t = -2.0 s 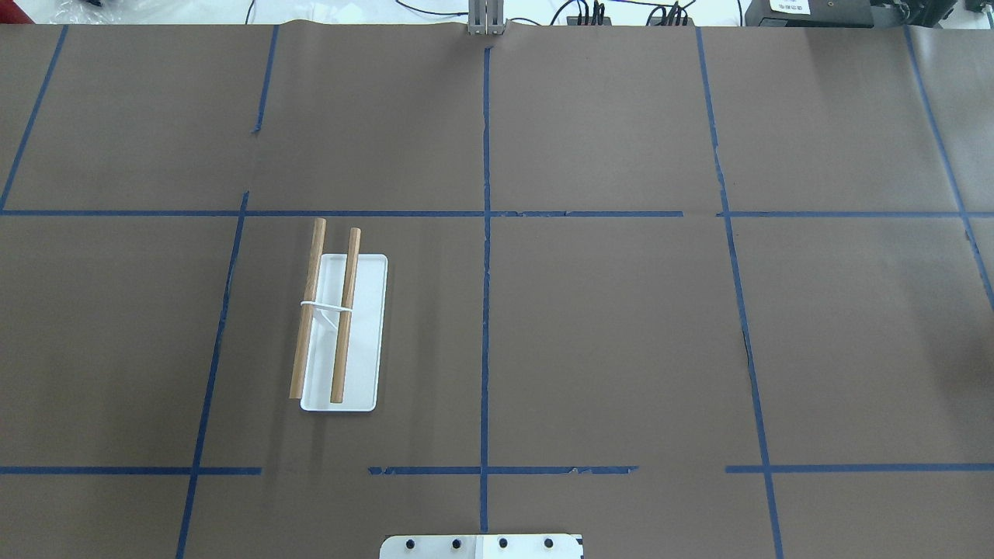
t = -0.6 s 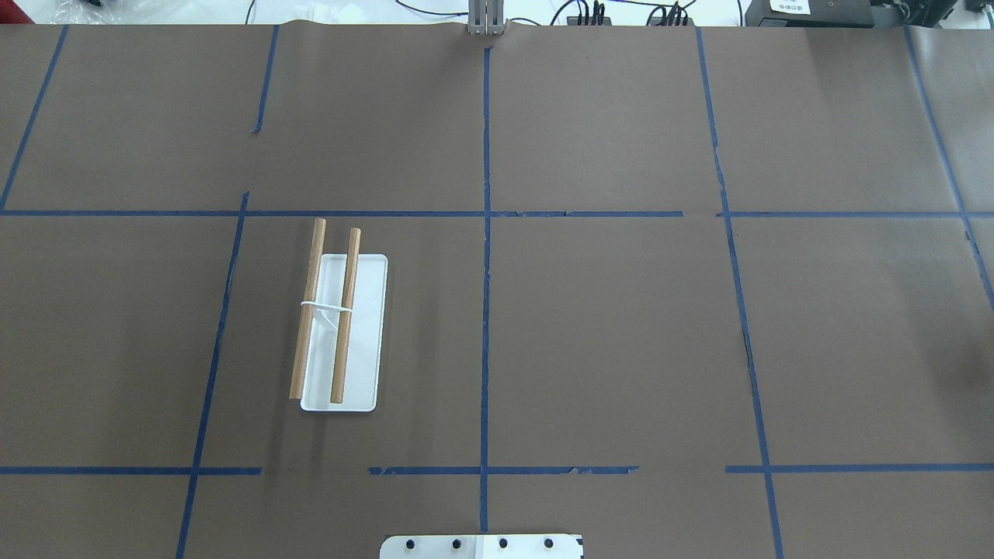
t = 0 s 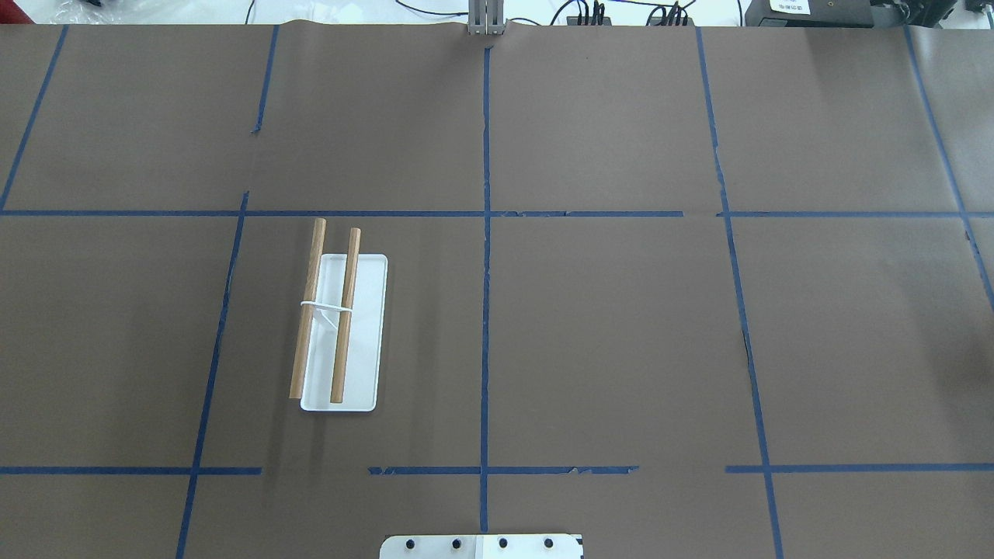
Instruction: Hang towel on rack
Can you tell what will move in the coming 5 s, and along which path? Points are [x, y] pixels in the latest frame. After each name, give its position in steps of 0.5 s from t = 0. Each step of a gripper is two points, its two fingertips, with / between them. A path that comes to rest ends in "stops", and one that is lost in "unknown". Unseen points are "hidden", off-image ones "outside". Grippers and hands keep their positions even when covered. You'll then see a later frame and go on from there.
purple towel: hidden hidden hidden hidden hidden hidden [968, 186] [915, 155] [799, 158] [647, 180] [575, 207]
robot's left gripper: outside outside outside outside outside outside outside [35, 67]/[90, 76] [210, 114]/[265, 104] [321, 173]/[379, 147] [392, 205]/[448, 167]
robot's right gripper: outside outside outside outside outside outside outside [932, 130]/[934, 128] [787, 146]/[789, 145] [675, 171]/[677, 169] [580, 215]/[582, 213]

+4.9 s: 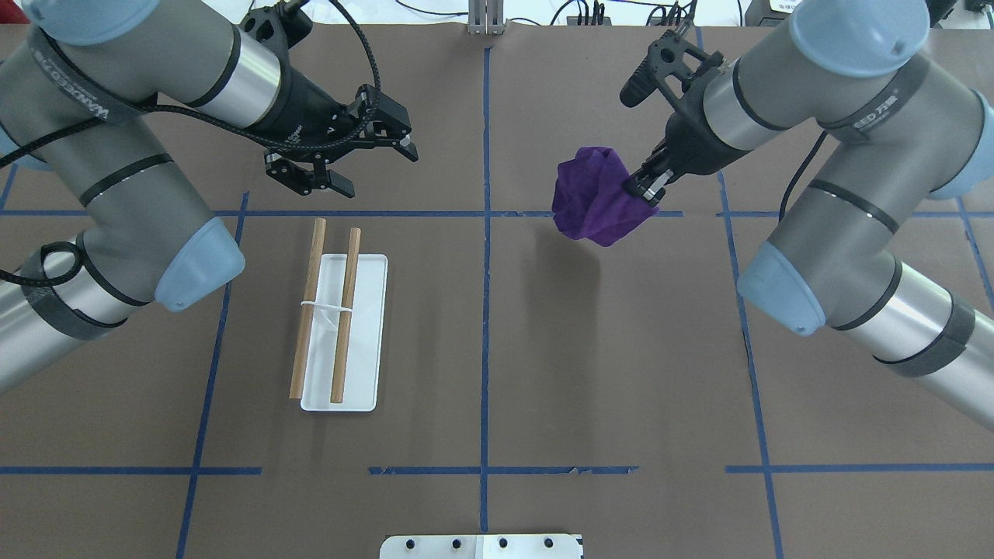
purple towel: [599, 196] [504, 241] [492, 243] [480, 246] [480, 237] [483, 228] [484, 226] [485, 225] [485, 227] [476, 248] [467, 269]
robot's left gripper: [378, 199]/[435, 162] [409, 220]/[462, 180] [418, 229]/[469, 189] [427, 238]/[477, 200] [441, 239]/[471, 217] [442, 239]/[468, 219] [445, 239]/[469, 221] [449, 237]/[466, 225] [457, 231]/[457, 231] [456, 231]/[456, 230] [437, 232]/[437, 231]
robot's right gripper: [601, 204]/[602, 202] [540, 237]/[541, 235] [526, 236]/[527, 234] [513, 241]/[514, 239] [514, 232]/[516, 230] [519, 221]/[520, 218] [519, 217]/[521, 214] [519, 215]/[521, 212] [520, 214]/[522, 211] [517, 221]/[529, 205] [524, 236]/[566, 184]

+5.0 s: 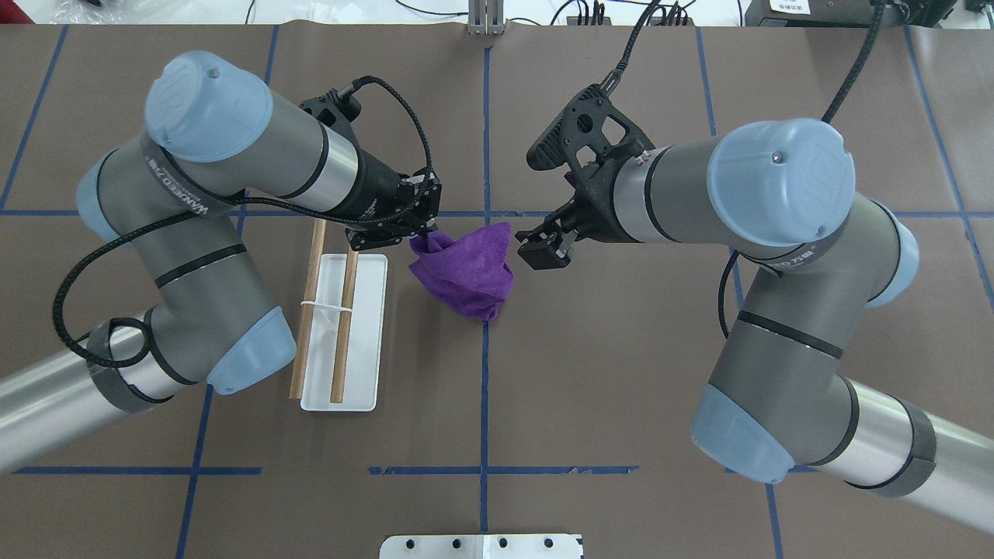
purple towel: [466, 270] [410, 261] [369, 262] [352, 262] [345, 262] [351, 263] [360, 264] stops
robot's left gripper: [433, 231]/[433, 231] [367, 214]/[368, 214] [291, 239]/[292, 239] [253, 247]/[253, 247] [239, 252]/[239, 252] [215, 254]/[243, 256] [117, 214]/[178, 229] outside/[15, 199] outside outside outside
robot's right gripper: [527, 235]/[570, 183] [630, 211]/[680, 169] [731, 189]/[780, 151] [782, 181]/[829, 142] [805, 174]/[851, 135] [872, 155]/[914, 119] outside outside outside stops

